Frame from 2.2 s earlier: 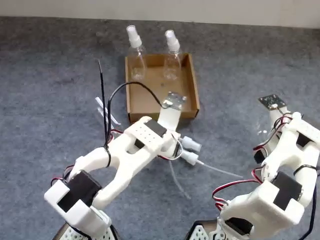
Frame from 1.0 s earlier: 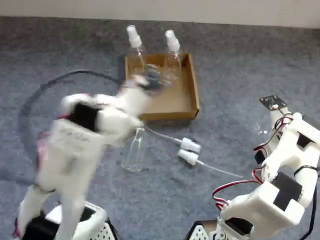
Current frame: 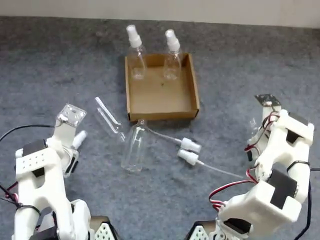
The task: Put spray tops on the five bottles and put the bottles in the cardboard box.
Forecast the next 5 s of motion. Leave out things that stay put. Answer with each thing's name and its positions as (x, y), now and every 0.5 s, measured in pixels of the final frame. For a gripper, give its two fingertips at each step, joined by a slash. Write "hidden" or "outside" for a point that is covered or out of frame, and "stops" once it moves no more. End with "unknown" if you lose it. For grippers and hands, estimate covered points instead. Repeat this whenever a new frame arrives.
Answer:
white spray top with curved tube: (75, 145) (75, 145) hidden hidden hidden hidden hidden hidden (74, 99) (73, 107) (81, 107)
clear plastic bottle: (259, 139) (259, 138) (259, 138) (259, 138) hidden hidden hidden hidden hidden (141, 148) (139, 147)
left gripper: (63, 152)/(73, 157) (58, 147)/(70, 153) (70, 140)/(83, 149) (73, 136)/(82, 143) (78, 141)/(88, 147) (84, 146)/(94, 150) (85, 145)/(95, 149) (78, 132)/(89, 135) (63, 91)/(78, 87) (53, 96)/(68, 89) (61, 98)/(77, 91)
right gripper: (250, 149)/(270, 143) (251, 149)/(270, 143) (251, 149)/(270, 143) (251, 149)/(270, 143) (246, 141)/(266, 135) (241, 132)/(261, 126) (239, 120)/(259, 117) (228, 99)/(249, 96) (163, 123)/(184, 113) (132, 146)/(151, 131) (125, 149)/(145, 133)

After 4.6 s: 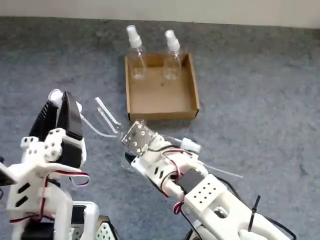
white spray top with curved tube: (73, 109) (83, 107) (84, 105) (88, 108) (106, 114) (127, 119) (140, 123) (143, 124) (148, 96) (126, 109) (120, 120)
clear plastic bottle: (141, 148) (139, 147) (139, 146) (139, 146) (143, 144) (148, 142) (152, 140) (155, 137) (166, 125) (147, 135) (144, 142)
left gripper: (51, 99)/(66, 91) (64, 98)/(79, 91) (65, 97)/(79, 91) (69, 99)/(84, 94) (91, 103)/(105, 101) (117, 108)/(131, 109) (132, 112)/(147, 115) (131, 116)/(148, 121) (94, 110)/(118, 118) (61, 102)/(83, 98) (65, 102)/(87, 100)
right gripper: (127, 149)/(146, 134) (125, 149)/(145, 133) (126, 148)/(146, 132) (126, 148)/(146, 132) (128, 146)/(147, 130) (131, 144)/(149, 126) (134, 142)/(150, 124) (136, 141)/(152, 121) (150, 121)/(170, 109) (133, 133)/(154, 123) (129, 146)/(149, 131)

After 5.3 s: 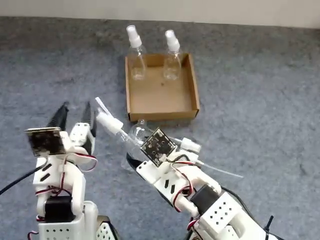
white spray top with curved tube: (116, 127) (131, 134) (131, 134) (138, 125) (147, 113) (156, 101) (148, 91) (135, 80) (143, 72) (155, 64) (147, 56)
clear plastic bottle: (142, 147) (142, 147) (142, 147) (147, 140) (154, 131) (161, 122) (152, 113) (139, 103) (145, 94) (155, 85) (148, 76)
left gripper: (67, 102)/(89, 101) (98, 105)/(118, 109) (80, 101)/(102, 101) (81, 105)/(102, 104) (85, 110)/(107, 109) (90, 115)/(111, 114) (104, 118)/(127, 127) (121, 120)/(146, 141) (117, 120)/(145, 138) (109, 120)/(140, 130) (100, 115)/(120, 120)
right gripper: (127, 153)/(146, 136) (127, 153)/(146, 136) (127, 153)/(146, 136) (133, 143)/(152, 127) (140, 131)/(160, 117) (147, 119)/(168, 106) (138, 110)/(160, 99) (125, 102)/(148, 92) (130, 92)/(154, 83) (141, 81)/(165, 73) (134, 70)/(157, 63)

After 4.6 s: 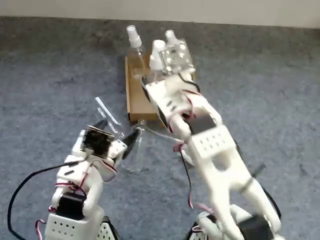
white spray top with curved tube: (158, 62) (144, 54) (133, 50) (134, 57) (134, 62) (135, 62) (140, 61) (145, 62) hidden hidden hidden
clear plastic bottle: (158, 83) (145, 74) (134, 69) (136, 74) (137, 79) (137, 79) (141, 80) (143, 82) hidden hidden hidden
left gripper: (107, 119)/(139, 128) (98, 114)/(116, 118) (91, 109)/(97, 110) stops
right gripper: (143, 79)/(167, 71) (131, 68)/(154, 61) (122, 61)/(143, 56) (123, 67)/(144, 60) (124, 71)/(145, 64) (125, 71)/(147, 65) (127, 71)/(154, 64) (129, 72)/(157, 64) (126, 56)/(155, 51) (125, 67)/(154, 64) (125, 103)/(152, 100)

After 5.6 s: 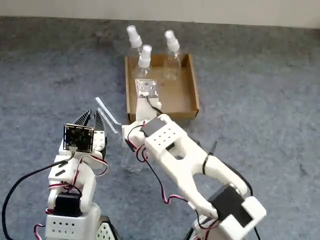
clear plastic bottle: (135, 147) (138, 144) (158, 134) (202, 134) (268, 157) (265, 169) (265, 172) stops
white spray top with straight tube: hidden hidden hidden (199, 161) (199, 161) (199, 161) (199, 161) (185, 155) (146, 147) (107, 146) (92, 155)
left gripper: (91, 109)/(97, 110) (91, 109)/(97, 110) (91, 109)/(97, 109) (97, 111)/(103, 112) (127, 124)/(134, 129) (164, 147)/(172, 157) (183, 152)/(189, 163) (173, 151)/(179, 161) (134, 147)/(141, 156) (96, 148)/(103, 156) (80, 152)/(83, 161)
right gripper: (126, 145)/(150, 145) (129, 150)/(148, 150) (148, 140)/(168, 139) (193, 142)/(213, 138) (257, 162)/(276, 155) (255, 173)/(273, 165) (255, 175)/(273, 167) (255, 175)/(273, 167) (255, 175)/(273, 167) (254, 176)/(271, 168) (253, 177)/(270, 169)

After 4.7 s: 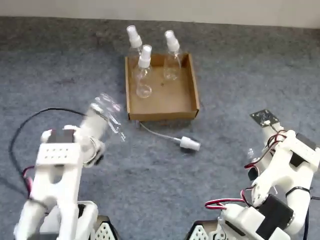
white spray top with straight tube: (92, 148) (92, 157) (91, 154) (91, 154) (94, 151) (94, 149) (91, 151) (92, 149) (93, 148) (96, 148) (98, 148)
left gripper: (82, 151)/(90, 158) (78, 151)/(80, 160) (63, 142)/(77, 143) (80, 155)/(100, 151) (82, 149)/(97, 145) (77, 142)/(92, 134) (78, 148)/(89, 143) (76, 141)/(88, 139) (76, 136)/(88, 136) (84, 137)/(95, 139) (92, 138)/(103, 142)

